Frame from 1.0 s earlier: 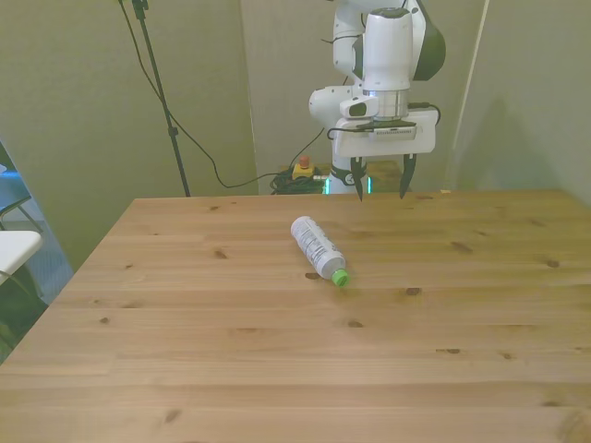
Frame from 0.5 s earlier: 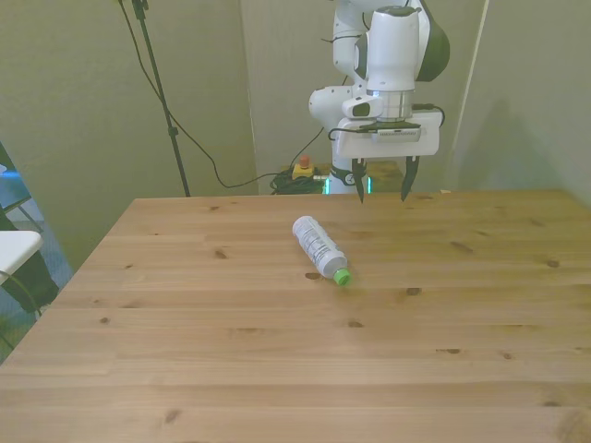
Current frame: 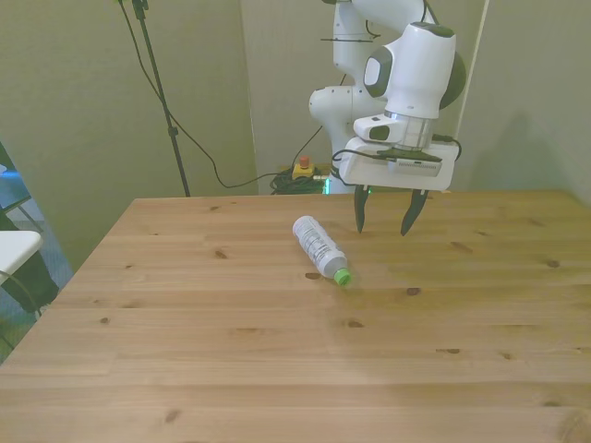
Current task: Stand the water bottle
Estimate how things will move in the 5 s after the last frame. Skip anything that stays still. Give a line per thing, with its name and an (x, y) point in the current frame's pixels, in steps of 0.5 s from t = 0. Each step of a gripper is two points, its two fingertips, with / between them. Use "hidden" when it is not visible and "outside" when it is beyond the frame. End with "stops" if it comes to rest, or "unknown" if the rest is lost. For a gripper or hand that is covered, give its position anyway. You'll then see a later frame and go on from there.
white water bottle with green cap: (320, 249) (320, 249) (320, 249) (320, 249) (317, 251) (329, 250) (347, 238) (349, 229) (365, 252) (392, 287) (399, 314)
white robot gripper with black fingers: (360, 234)/(403, 236) (328, 250)/(372, 253) (319, 268)/(364, 271) (312, 284)/(356, 289) (311, 284)/(345, 287) (315, 284)/(337, 287) (330, 276)/(351, 279) (330, 231)/(355, 239) (351, 243)/(377, 253) (383, 269)/(413, 281) (390, 289)/(422, 304)

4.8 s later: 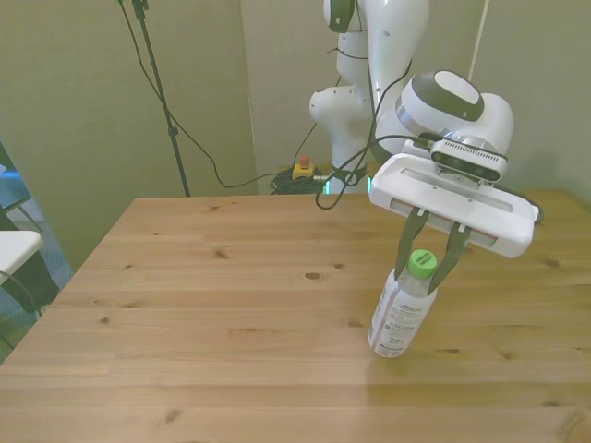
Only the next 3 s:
white water bottle with green cap: (404, 306) (393, 326) (385, 337) (382, 327) (380, 320) stops
white robot gripper with black fingers: (395, 281)/(428, 295) (383, 302)/(414, 318) (374, 314)/(406, 331) (364, 303)/(415, 331) (354, 284)/(418, 314) (356, 254)/(414, 272) (365, 233)/(417, 246)

